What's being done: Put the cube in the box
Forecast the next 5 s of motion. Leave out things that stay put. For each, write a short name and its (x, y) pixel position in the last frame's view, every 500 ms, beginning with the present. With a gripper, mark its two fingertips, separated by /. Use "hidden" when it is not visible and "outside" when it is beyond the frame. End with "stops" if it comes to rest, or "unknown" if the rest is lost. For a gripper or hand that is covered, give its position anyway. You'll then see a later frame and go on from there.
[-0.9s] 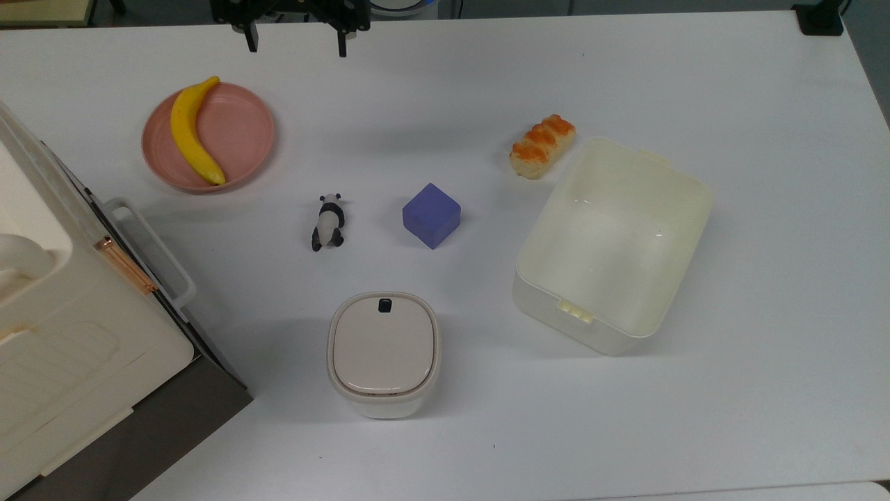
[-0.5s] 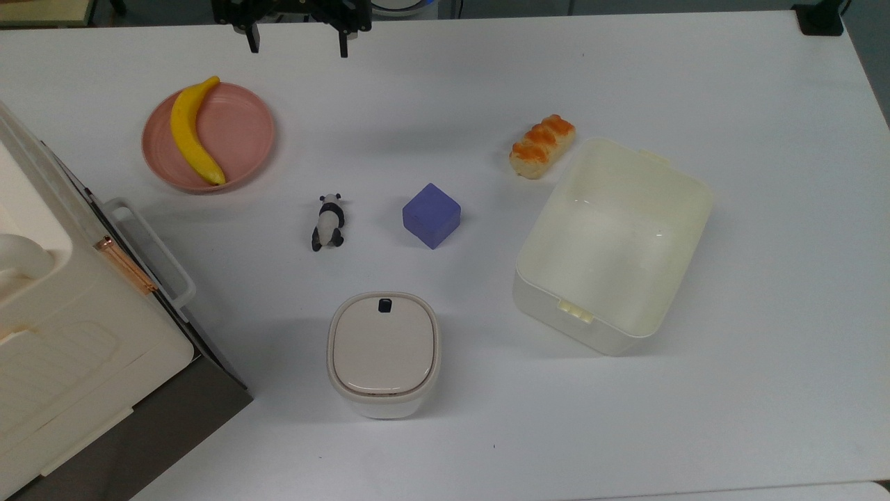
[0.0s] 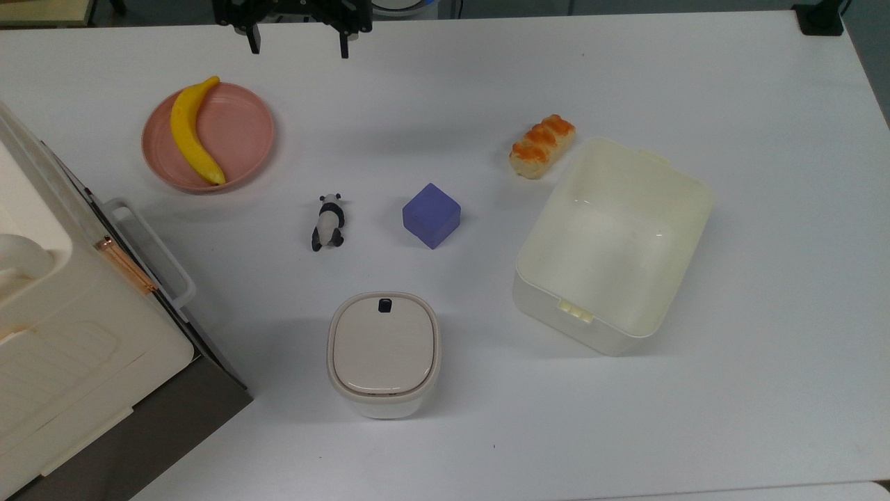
purple cube: (431, 216) (431, 216) (431, 216) (431, 216) (431, 216) (431, 216) (431, 216) (422, 212) (446, 169) (552, 149) (581, 217)
gripper: (260, 47)/(341, 52) (262, 47)/(343, 52) (286, 67)/(362, 52) (333, 132)/(394, 98) (390, 179)/(440, 142) (400, 203)/(445, 166) (406, 220)/(449, 186) (407, 219)/(437, 197) (410, 174)/(445, 153) (525, 145)/(563, 123) (550, 198)/(601, 175)

